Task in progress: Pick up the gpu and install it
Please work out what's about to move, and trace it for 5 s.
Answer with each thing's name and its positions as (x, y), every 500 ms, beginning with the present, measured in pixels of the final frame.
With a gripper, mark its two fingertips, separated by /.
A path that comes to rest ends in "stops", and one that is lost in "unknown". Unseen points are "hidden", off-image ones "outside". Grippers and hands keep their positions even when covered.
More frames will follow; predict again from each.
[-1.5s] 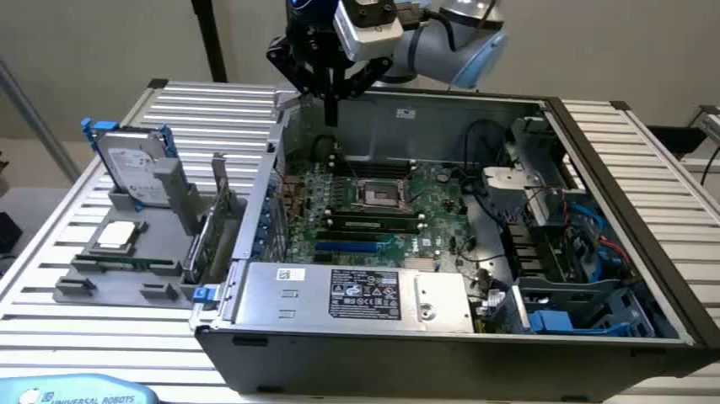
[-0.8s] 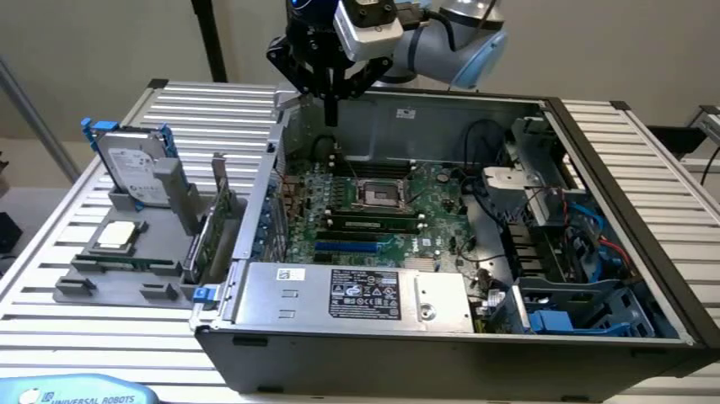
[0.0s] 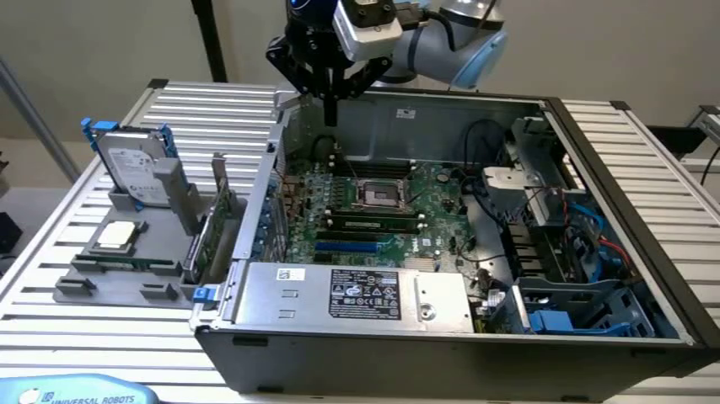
gripper: (331, 124)/(331, 124) (314, 124)/(313, 124) (294, 126)/(294, 126) (274, 127)/(274, 127) (254, 128)/(254, 128) (235, 131)/(234, 131) (216, 135)/(216, 135) (198, 140)/(198, 140) (192, 144)/(192, 144) stops

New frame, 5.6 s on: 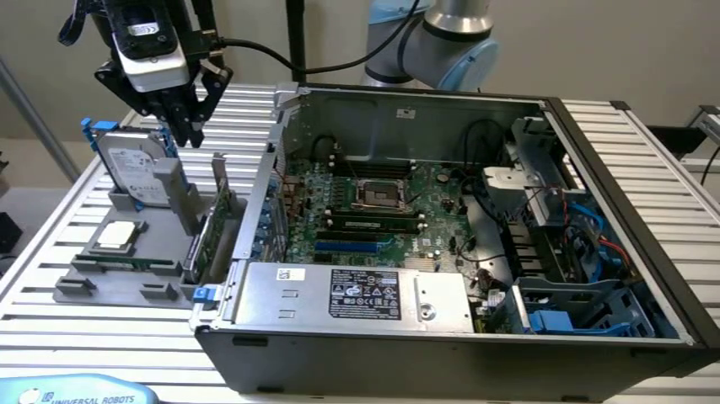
gripper: (196, 145)/(188, 144) (206, 145)/(178, 143) (208, 148)/(176, 146) (206, 155)/(174, 152) (204, 163)/(172, 160) (204, 174)/(173, 171) (205, 183)/(174, 181) (209, 190)/(178, 187) (214, 196)/(183, 192) (215, 201)/(186, 198) (217, 206)/(187, 203)

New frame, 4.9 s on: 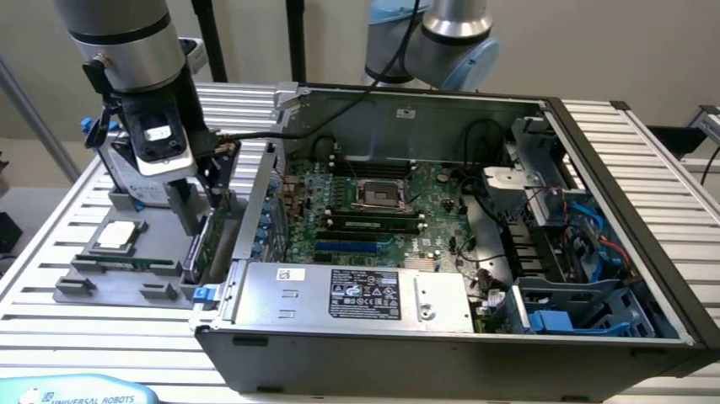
gripper: (217, 205)/(187, 202) (217, 210)/(188, 207) (216, 214)/(187, 211) (215, 219)/(187, 216) (216, 223)/(188, 220) (218, 228)/(190, 225) (219, 231)/(192, 229) stops

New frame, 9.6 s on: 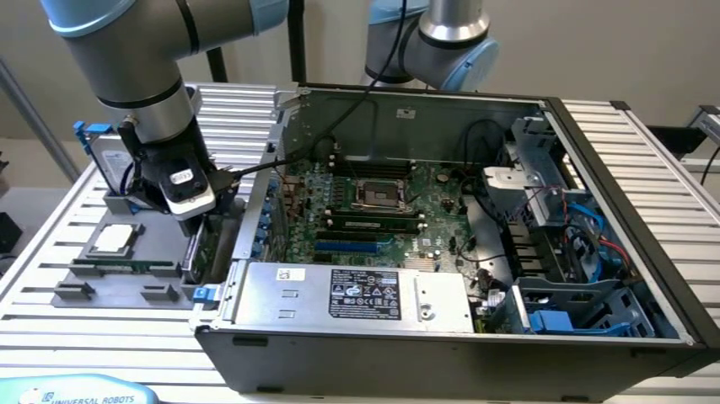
green graphics card: (206, 236) (206, 235) (206, 234) (205, 234) (204, 232) (201, 225) (197, 218) (194, 210) (190, 203) (192, 192) (195, 180)
gripper: (211, 230)/(198, 230) (211, 230)/(199, 230) (211, 230)/(199, 230) (211, 230)/(199, 230) (210, 228)/(198, 228) (209, 224)/(196, 224) (206, 215)/(193, 215) (201, 204)/(188, 203) (197, 191)/(183, 191) (194, 178)/(180, 178) (196, 165)/(181, 164)

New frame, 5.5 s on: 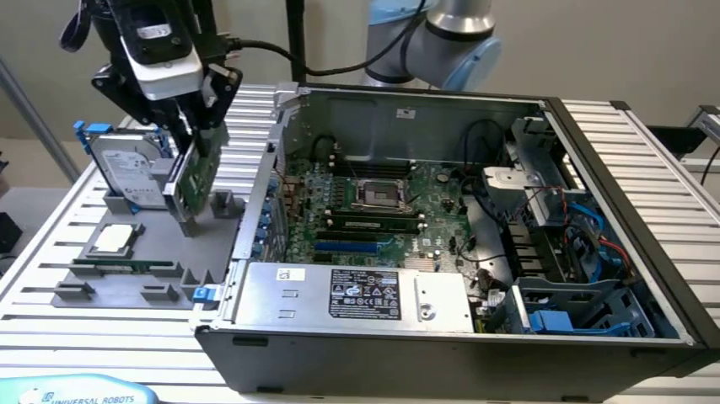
green graphics card: (197, 168) (209, 159) (224, 146) (241, 132) (265, 136) (289, 139) (313, 143) (335, 147) (359, 150) (371, 153) (377, 156)
gripper: (206, 152)/(190, 152) (219, 139)/(202, 139) (235, 125)/(218, 124) (254, 111)/(236, 110) (277, 111)/(260, 110) (301, 115)/(283, 114) (324, 122)/(307, 121) (347, 126)/(330, 126) (367, 131)/(352, 130) (386, 137)/(371, 137) (388, 141)/(373, 140)

